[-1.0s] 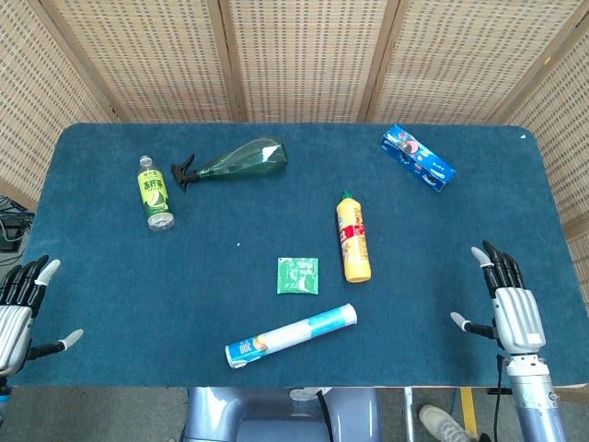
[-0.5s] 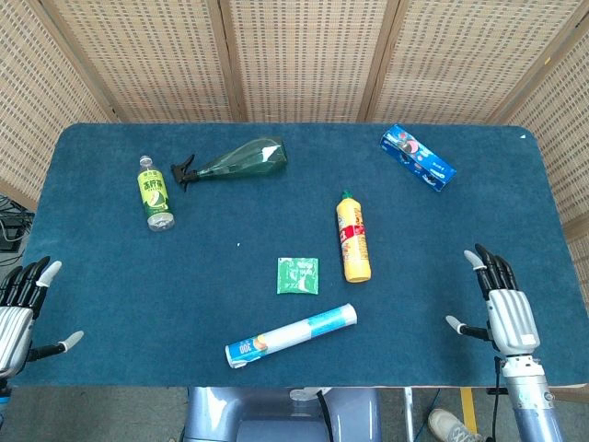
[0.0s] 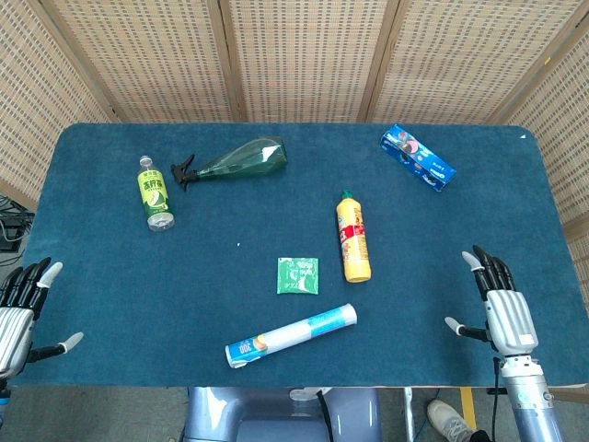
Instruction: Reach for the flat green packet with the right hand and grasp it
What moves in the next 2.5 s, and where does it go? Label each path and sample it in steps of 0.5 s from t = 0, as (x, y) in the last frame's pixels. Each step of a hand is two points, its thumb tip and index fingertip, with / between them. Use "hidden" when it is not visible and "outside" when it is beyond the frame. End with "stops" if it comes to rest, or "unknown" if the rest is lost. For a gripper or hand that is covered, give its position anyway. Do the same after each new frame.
right robot hand: (446, 320)/(464, 253) (443, 304)/(458, 239) (390, 273)/(382, 222) (325, 273)/(307, 246) (286, 295)/(271, 280) (290, 295)/(279, 281)

